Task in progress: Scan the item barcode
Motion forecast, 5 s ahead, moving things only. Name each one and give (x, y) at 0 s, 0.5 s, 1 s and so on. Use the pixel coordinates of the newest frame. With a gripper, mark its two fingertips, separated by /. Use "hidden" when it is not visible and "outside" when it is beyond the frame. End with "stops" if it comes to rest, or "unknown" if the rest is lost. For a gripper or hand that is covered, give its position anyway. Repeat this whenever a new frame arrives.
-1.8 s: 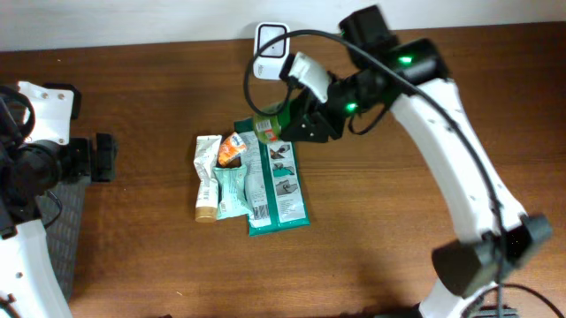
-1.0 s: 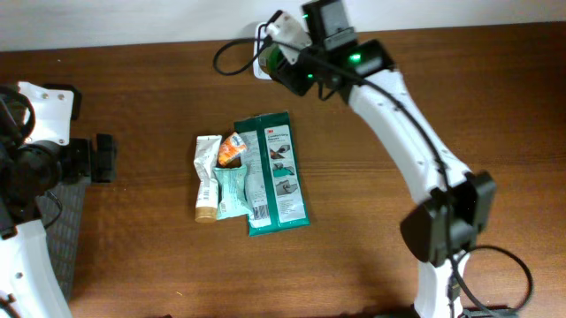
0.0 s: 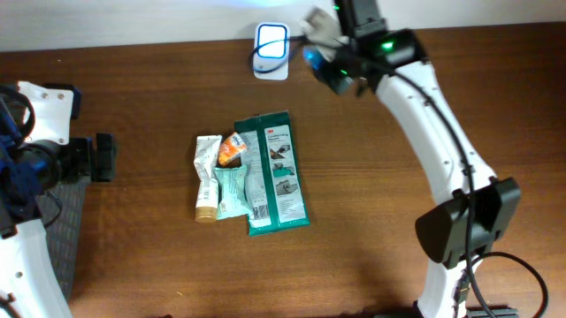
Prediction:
jar with green lid: (317, 58) (466, 137) (462, 141) (462, 141) (462, 141) (462, 141) (462, 141) (462, 141) hidden hidden hidden
green 3M gloves package: (272, 173) (272, 173) (272, 173) (260, 172) (249, 171) (243, 169) (261, 164) (256, 169) (261, 163) (283, 144) (305, 125)
mint green wipes packet: (232, 192) (232, 192) (232, 192) (222, 192) (213, 193) (204, 193) (197, 193) stops
white tube with gold cap: (207, 178) (207, 178) (207, 178) (198, 178) (189, 179) (180, 179) (173, 179) stops
small orange packet: (231, 148) (231, 148) (231, 148) (222, 147) (214, 147) (206, 146) (201, 147) stops
robot's right gripper: (319, 69)/(333, 53) (458, 128)/(477, 136) (446, 129)/(485, 148) (325, 134)/(363, 135) (268, 186)/(287, 190) (241, 185)/(251, 183) (278, 167)/(278, 167) (260, 186)/(264, 185) (263, 179)/(281, 182) (242, 184)/(242, 184) (318, 139)/(318, 139)

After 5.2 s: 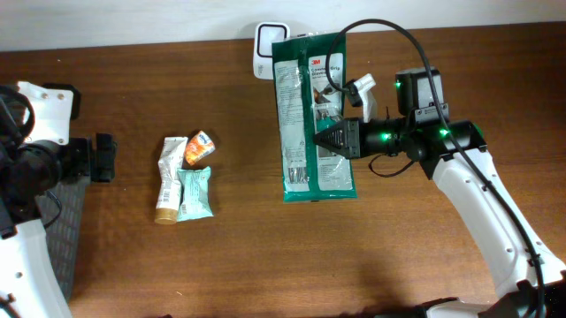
green 3M gloves package: (314, 117) (323, 97) (339, 95) (343, 101) (345, 77) (313, 34) (339, 49) (380, 80) (414, 108) (412, 125) (411, 143)
robot's right gripper: (316, 140)/(317, 140) (339, 112)/(339, 112) (342, 115)/(342, 115) (341, 120)/(341, 120) (347, 90)/(347, 90) (305, 27)/(305, 27) (262, 32)/(262, 32) (283, 29)/(284, 29) (432, 141)/(432, 141) (411, 113)/(452, 126) (287, 140)/(324, 132)

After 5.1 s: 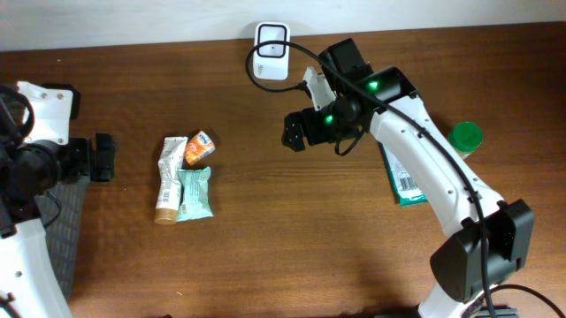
mint green wipes packet: (195, 193) (195, 193) (195, 193) (199, 193) (219, 190) (240, 187) (240, 187) (240, 187) (247, 182) (270, 162) (306, 133)
robot's left gripper: (56, 134)/(117, 137) (56, 134)/(117, 138) (60, 125)/(120, 130) (180, 173)/(180, 173) (231, 178)/(231, 178) (138, 126)/(179, 124) stops
robot's right gripper: (285, 142)/(322, 134) (284, 141)/(321, 133) (281, 136)/(317, 128) (285, 137)/(321, 130) (288, 138)/(323, 131) (258, 163)/(290, 159) (237, 168)/(261, 159) (247, 173)/(268, 165) (263, 159)/(284, 149) (242, 185)/(253, 183) (317, 131)/(317, 131)

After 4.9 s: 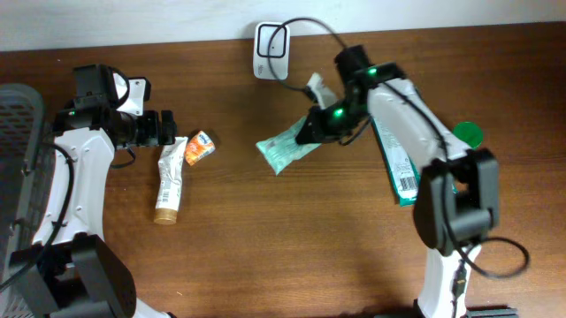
mint green wipes packet: (288, 146) (300, 113) (285, 79) (273, 43) (273, 22) (365, 80) (417, 143) (411, 155) stops
robot's right gripper: (298, 143)/(299, 143) (319, 110)/(320, 110) (302, 82)/(302, 82) (280, 18)/(280, 17) (282, 23)/(282, 23) (345, 89)/(346, 89) (422, 136)/(449, 147) (441, 173)/(486, 182) (440, 163)/(484, 173) (407, 131)/(446, 137) (361, 126)/(402, 125)

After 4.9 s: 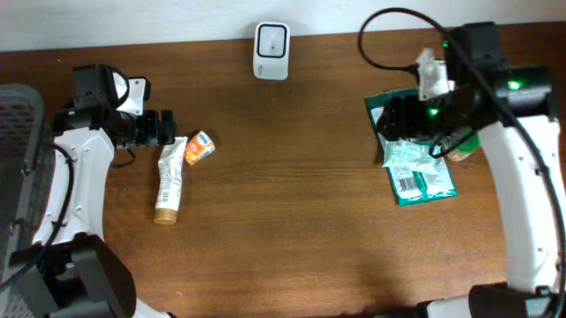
white tube with gold cap: (170, 179) (170, 179) (209, 179) (259, 179) (264, 183) (265, 188) (267, 192) (267, 192) (312, 169) (387, 134) (437, 133)
small orange packet: (199, 148) (199, 148) hidden hidden (235, 128) stops
robot's left gripper: (136, 125)/(178, 124) (148, 135)/(187, 130) (148, 177)/(148, 177) (232, 165)/(232, 165) (158, 130)/(199, 131) stops
robot's right gripper: (379, 127)/(416, 129) (321, 123)/(359, 121) (322, 123)/(360, 121) (322, 124)/(360, 121) (283, 141)/(297, 135) (277, 167)/(292, 156) (282, 188)/(300, 168) (270, 201)/(284, 187) (309, 149)/(309, 149) (395, 115)/(395, 115) (450, 139)/(461, 137)

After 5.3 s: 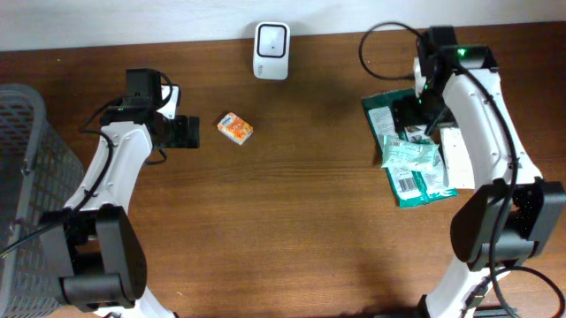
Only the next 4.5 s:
small orange packet: (235, 128) (235, 128) (235, 129) (243, 138) (282, 172) hidden (274, 145) (270, 145) (269, 145) (272, 157)
robot's right gripper: (403, 131)/(446, 127) (239, 114)/(267, 104) (239, 123)/(254, 121) (250, 138)/(250, 138) (291, 177)/(301, 171) (279, 191)/(289, 188) (297, 178)/(308, 176) (271, 144)/(288, 139) (264, 149)/(283, 153) (282, 167)/(282, 167)

